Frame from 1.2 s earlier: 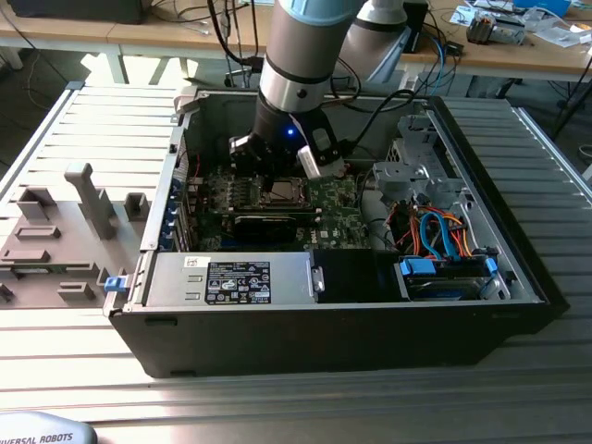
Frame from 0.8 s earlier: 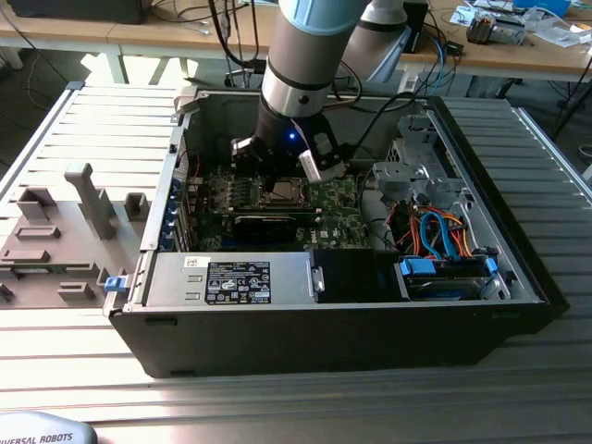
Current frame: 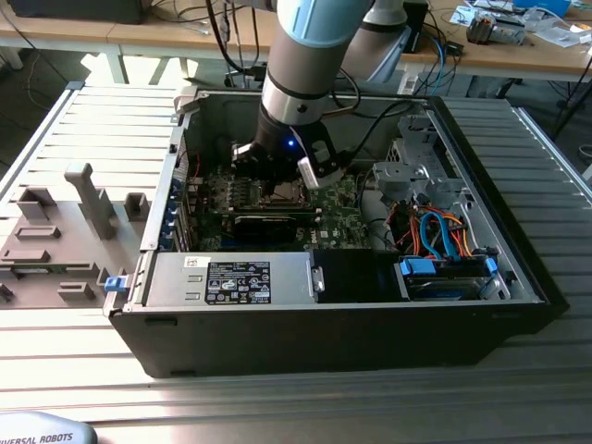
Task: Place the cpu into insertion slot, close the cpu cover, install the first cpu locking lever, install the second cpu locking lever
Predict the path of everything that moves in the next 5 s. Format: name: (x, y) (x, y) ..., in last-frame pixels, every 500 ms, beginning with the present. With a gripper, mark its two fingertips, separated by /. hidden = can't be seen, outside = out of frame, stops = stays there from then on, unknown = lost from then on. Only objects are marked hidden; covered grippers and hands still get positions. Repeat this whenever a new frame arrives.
gripper: (269, 192)/(269, 192) (266, 194)/(266, 194) (264, 194)/(263, 194) (263, 195)/(263, 195) (263, 199)/(263, 199) (262, 203)/(261, 203) (260, 206)/(259, 206) (259, 206)/(259, 206) (259, 207)/(258, 207) (257, 206)/(257, 206) (257, 199)/(257, 199)

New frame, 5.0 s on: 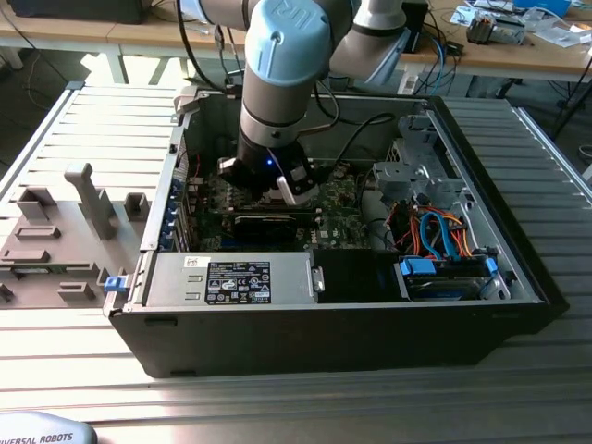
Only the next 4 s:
gripper: (257, 199)/(257, 199) (262, 195)/(261, 195) (269, 191)/(269, 191) (279, 185)/(279, 185) (283, 186)/(283, 186) (283, 189)/(283, 189) (283, 187)/(283, 187) (284, 182)/(283, 182) (289, 183)/(288, 183)

